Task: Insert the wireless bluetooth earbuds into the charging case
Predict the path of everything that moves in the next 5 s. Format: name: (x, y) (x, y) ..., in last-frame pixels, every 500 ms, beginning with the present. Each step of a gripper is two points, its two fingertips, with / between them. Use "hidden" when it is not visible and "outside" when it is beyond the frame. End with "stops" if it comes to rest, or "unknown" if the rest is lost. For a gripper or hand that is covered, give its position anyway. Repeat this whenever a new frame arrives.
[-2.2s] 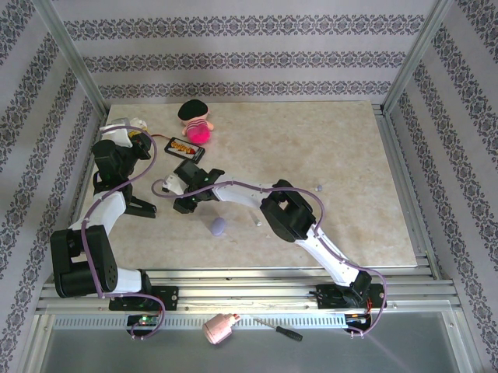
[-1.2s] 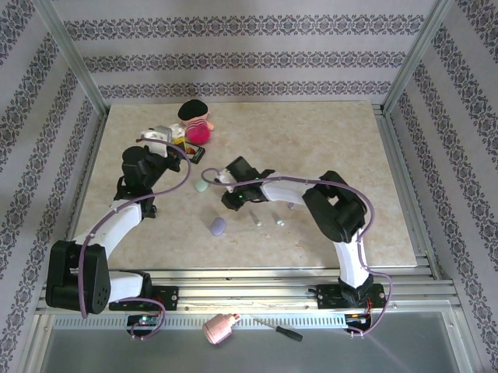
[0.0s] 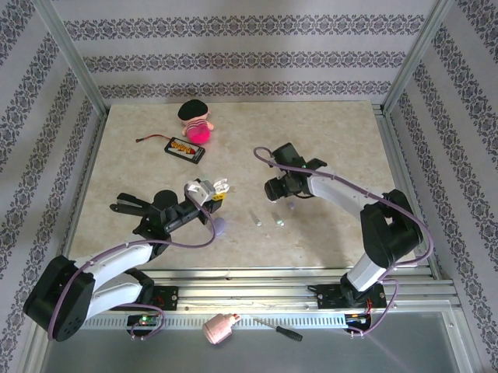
robot's left gripper: (221, 189)/(224, 193) (216, 195)/(219, 199) (216, 195)/(219, 199) (216, 196)/(219, 200) (216, 196)/(219, 200) (216, 197)/(219, 200) (216, 197)/(219, 200) (216, 197)/(219, 201) (216, 197)/(219, 201) (220, 199)/(223, 203) (231, 186)/(233, 190)
robot's right gripper: (272, 192)/(287, 187) (266, 198)/(277, 191) (267, 201)/(274, 195) (267, 202)/(273, 197) (268, 202)/(272, 199) (268, 203)/(276, 196) (270, 202)/(275, 194) (269, 204)/(273, 198) (270, 203)/(272, 200) (270, 195)/(274, 193) (261, 175)/(265, 174)

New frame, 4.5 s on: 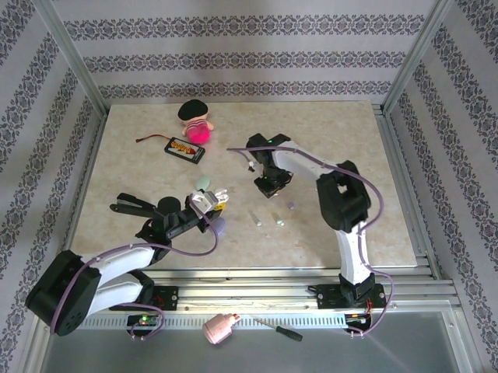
white charging case: (222, 196) (231, 183) (236, 170) (238, 159) (237, 156) (237, 155) (240, 155) (242, 165) stops
white earbud: (275, 194) hidden hidden hidden hidden hidden (241, 159) (242, 167) stops
robot's left gripper: (220, 199)/(223, 203) (231, 186)/(234, 189) (237, 171)/(240, 174) (239, 161)/(243, 164) (238, 159)/(242, 162) (237, 159)/(241, 162) (239, 158)/(243, 161) (241, 169)/(245, 173) stops
robot's right gripper: (270, 195)/(274, 193) (261, 175)/(265, 174) (253, 163)/(255, 163) (242, 159)/(243, 160) (242, 159)/(243, 160) (240, 156)/(244, 160) (245, 162)/(256, 165) (257, 162)/(263, 161) (253, 173)/(259, 173) (245, 177)/(251, 175) (244, 177)/(253, 174)

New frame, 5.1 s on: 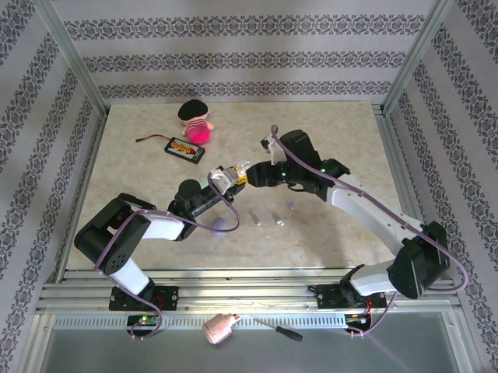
white charging case: (244, 168) (246, 176) (245, 176) (244, 176) (244, 178) (246, 182) (246, 190) hidden hidden hidden hidden
robot's left gripper: (243, 170)/(246, 174) (245, 176)/(248, 180) (245, 176)/(247, 180) (245, 175)/(247, 179) (244, 178)/(246, 182) (244, 179)/(247, 183) (247, 191)/(249, 196) (247, 194)/(249, 199) (244, 190)/(248, 202) (219, 178)/(239, 199) (215, 177)/(235, 196)
robot's right gripper: (248, 175)/(260, 172) (242, 161)/(265, 159) (246, 168)/(269, 166) (250, 170)/(273, 169) (244, 165)/(266, 165) (253, 178)/(274, 170) (255, 209)/(256, 185) (251, 202)/(249, 191) (251, 195)/(251, 189) (256, 168)/(259, 166) (252, 160)/(255, 161)

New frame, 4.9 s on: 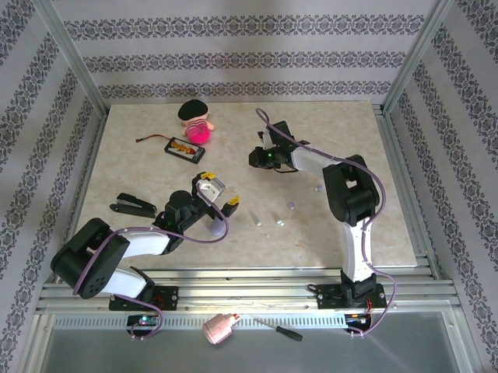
purple charging case: (218, 226) hidden hidden hidden hidden hidden hidden hidden (252, 204) (253, 194) (254, 183)
robot's left gripper: (215, 176)/(236, 195) (207, 172)/(231, 187) (195, 204)/(221, 212) (205, 222)/(226, 229) (210, 227)/(223, 231) (213, 228)/(222, 231) (232, 208)/(238, 215) (246, 202)/(250, 210) (247, 201)/(251, 210) (248, 188)/(260, 210) (242, 168)/(254, 191)
robot's right gripper: (251, 161)/(254, 161) (254, 155)/(267, 159) (262, 159)/(283, 156) (263, 168)/(283, 163) (260, 170)/(280, 165) (260, 169)/(280, 165) (265, 166)/(282, 168) (252, 197)/(260, 200) (252, 198)/(256, 200) (259, 192)/(261, 193) (267, 171)/(267, 173)

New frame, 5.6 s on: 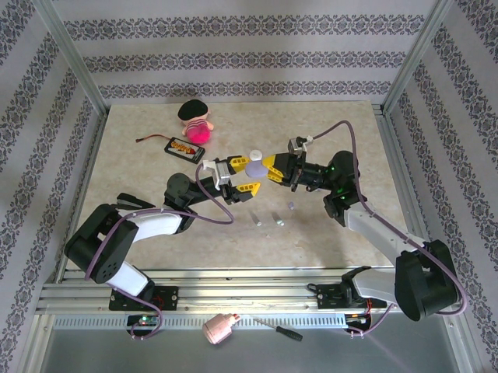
purple charging case: (256, 169) (256, 169) (256, 169) (257, 171) (252, 172) (248, 176) (247, 175) (245, 175) (244, 175) (240, 175) (232, 175)
robot's left gripper: (253, 163)/(259, 182) (255, 163)/(259, 179) (257, 164)/(261, 181) (259, 167)/(261, 178) (255, 168)/(257, 178) (249, 175)/(252, 184) (248, 175)/(251, 183) (246, 173)/(250, 181) (246, 177)/(249, 185) (242, 177)/(245, 185) (233, 177)/(238, 185)
robot's right gripper: (263, 163)/(263, 166) (263, 163)/(262, 166) (262, 164)/(262, 167) (263, 165)/(262, 169) (270, 159)/(274, 168) (253, 188)/(267, 175) (250, 183)/(266, 170) (248, 175)/(265, 162) (247, 163)/(265, 151) (291, 162)/(314, 161) (293, 189)/(317, 189)

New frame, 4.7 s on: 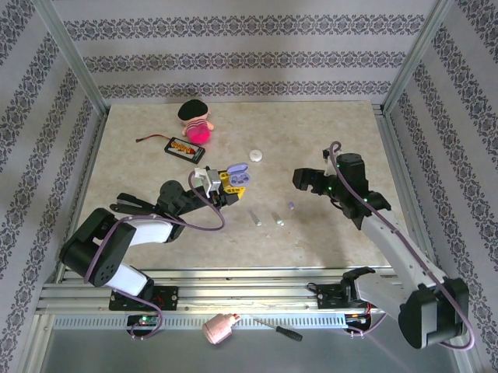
purple charging case: (238, 175) (225, 173) (210, 169) (204, 168) stops
robot's left gripper: (240, 177)/(244, 185) (222, 175)/(228, 182) (212, 173)/(218, 179) (202, 170)/(209, 176) stops
robot's right gripper: (296, 174)/(319, 176) (287, 193)/(309, 190) (289, 202)/(296, 200) (287, 205)/(293, 203) (290, 205)/(294, 203) (291, 204)/(296, 202) (291, 202)/(297, 199) stops

